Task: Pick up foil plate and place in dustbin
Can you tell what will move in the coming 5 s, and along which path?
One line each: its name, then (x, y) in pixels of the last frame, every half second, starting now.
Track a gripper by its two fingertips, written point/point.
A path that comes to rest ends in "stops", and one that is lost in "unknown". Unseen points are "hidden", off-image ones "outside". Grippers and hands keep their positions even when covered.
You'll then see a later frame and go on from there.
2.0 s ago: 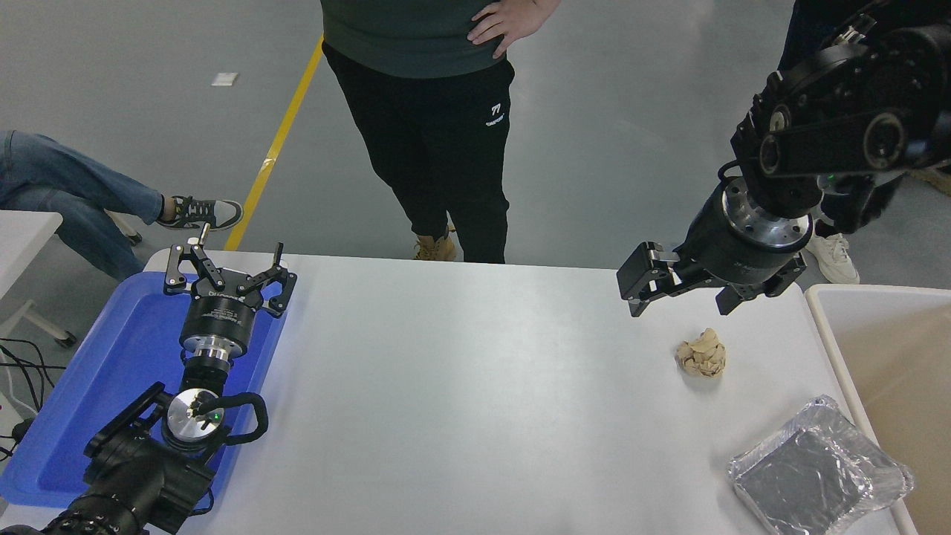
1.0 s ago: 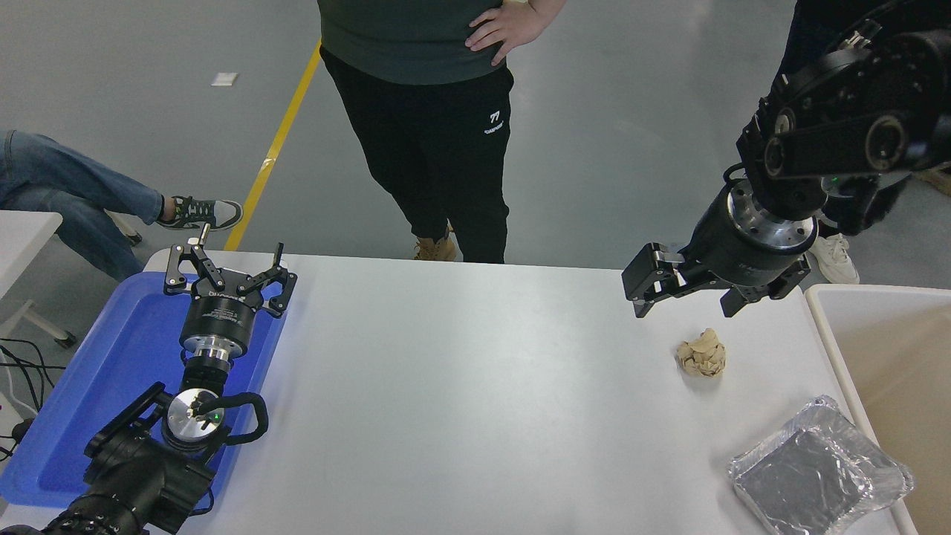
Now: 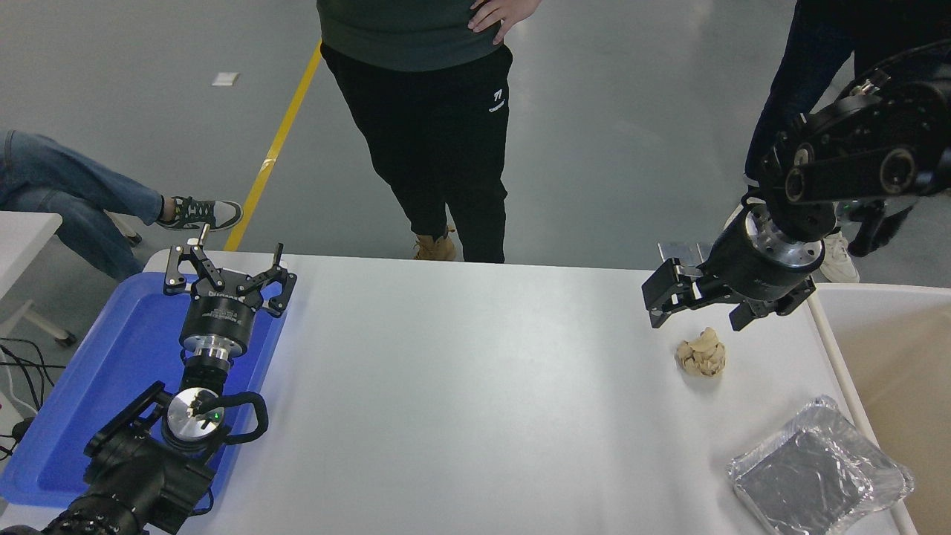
aluminium foil plate: (819, 470) (819, 470) (819, 470) (819, 470) (819, 470) (819, 470) (819, 470) (813, 470) (802, 468) (822, 446) (850, 405)
robot's right gripper: (664, 321)/(738, 324) (726, 347)/(799, 352) (799, 379)/(875, 391) (854, 408)/(934, 435) (867, 451)/(945, 490) (842, 481)/(913, 522) (826, 489)/(883, 522) (844, 513)/(844, 513) (839, 510)/(839, 510) (864, 481)/(864, 481) (898, 427)/(898, 427)

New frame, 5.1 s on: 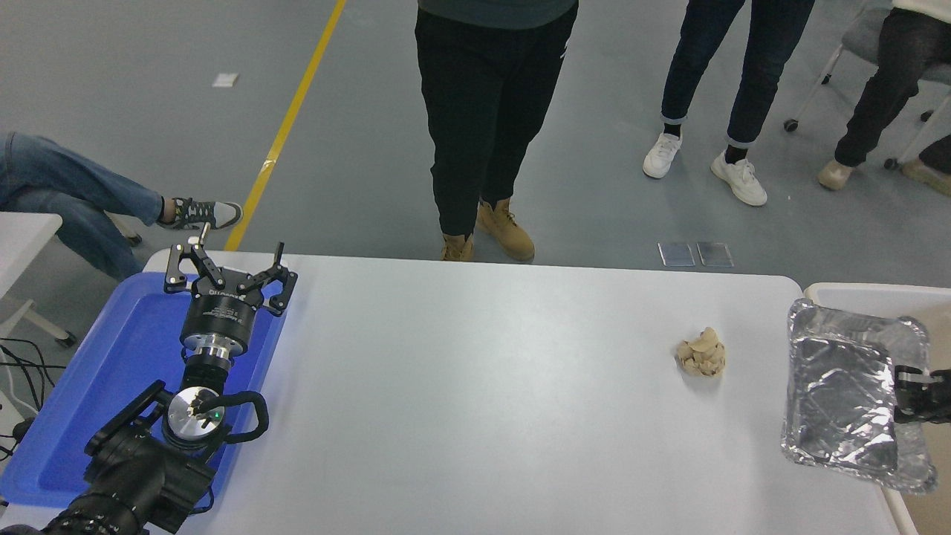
aluminium foil plate: (856, 394) (868, 354) (871, 327) (874, 302) (880, 292) (908, 282) hidden hidden hidden hidden (940, 391)
robot's right gripper: (905, 415)/(905, 415) (926, 371)/(926, 371) (940, 339)/(940, 339) (947, 310)/(947, 310) outside outside outside outside outside outside outside

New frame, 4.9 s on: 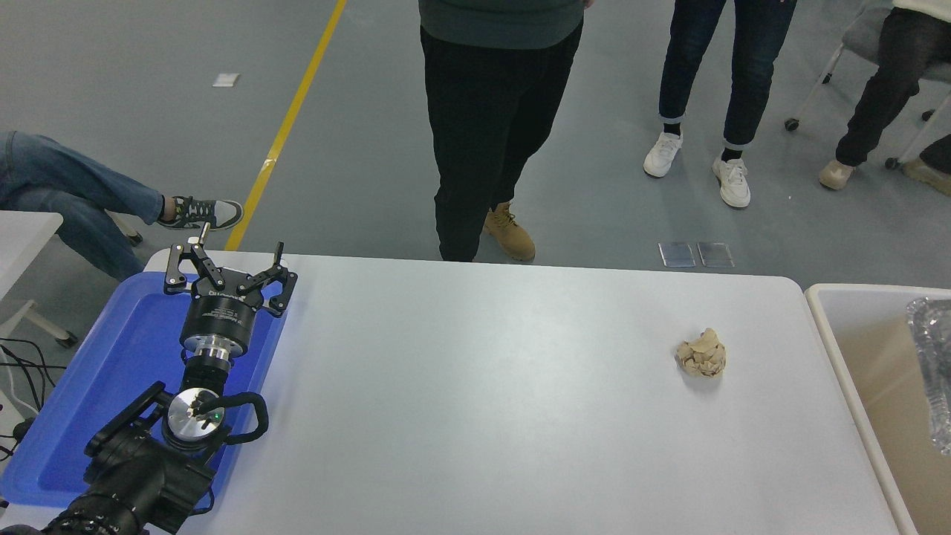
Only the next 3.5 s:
aluminium foil plate: (945, 374) (919, 458) hidden hidden hidden hidden hidden hidden
robot's right gripper: outside outside (940, 349)/outside (871, 348)/(946, 356) (803, 336)/(873, 335) (747, 345)/(816, 341) (685, 337)/(755, 331) (684, 322)/(758, 318)

